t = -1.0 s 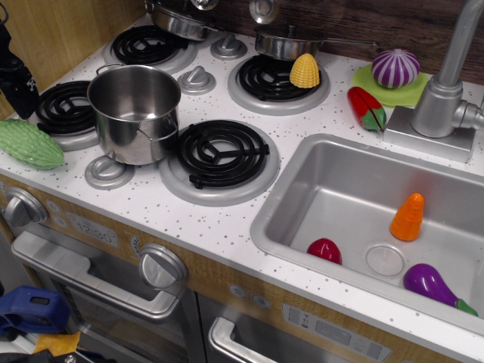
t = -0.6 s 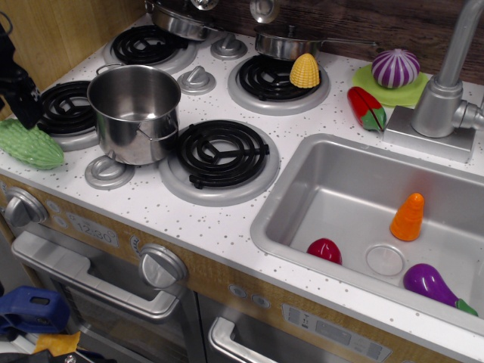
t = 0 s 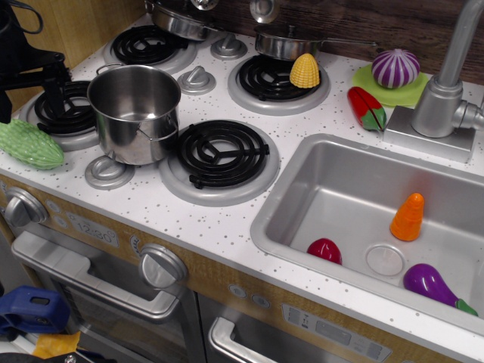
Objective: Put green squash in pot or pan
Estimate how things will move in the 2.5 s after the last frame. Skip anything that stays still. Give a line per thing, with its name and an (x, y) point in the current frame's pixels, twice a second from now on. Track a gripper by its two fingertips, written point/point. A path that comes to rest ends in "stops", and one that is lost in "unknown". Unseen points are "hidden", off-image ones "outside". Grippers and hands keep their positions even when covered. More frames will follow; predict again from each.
bumpy green squash: (27, 144) (27, 144) (27, 145) (26, 148) (25, 130) (33, 87)
black robot gripper: (5, 123)/(60, 115) (1, 132)/(53, 120) (2, 147)/(48, 133) (8, 165)/(55, 147) (7, 149)/(54, 134) (10, 106)/(63, 97)

